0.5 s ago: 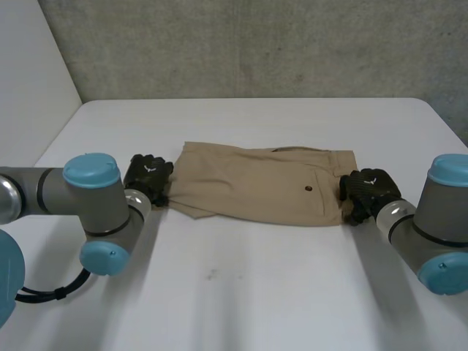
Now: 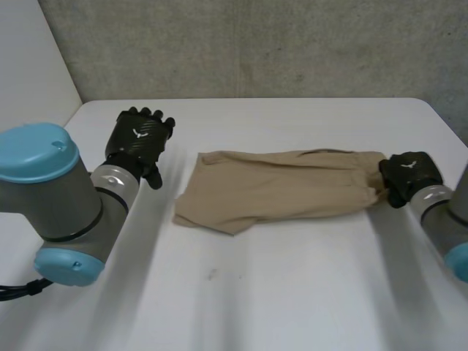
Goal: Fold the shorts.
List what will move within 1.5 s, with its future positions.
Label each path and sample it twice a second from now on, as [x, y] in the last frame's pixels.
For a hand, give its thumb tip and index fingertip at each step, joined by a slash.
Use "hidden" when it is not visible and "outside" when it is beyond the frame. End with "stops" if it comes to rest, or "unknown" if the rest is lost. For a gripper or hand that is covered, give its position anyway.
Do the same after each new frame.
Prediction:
tan shorts: [271, 186] [284, 194] [249, 206] [255, 210]
left robot hand: [156, 186]/[171, 123] [152, 181]/[160, 112] [167, 157]/[176, 85] [219, 229]/[226, 170]
right robot hand: [391, 200]/[383, 175] [310, 168]/[290, 138] [248, 192]/[218, 128] [276, 228]/[256, 176]

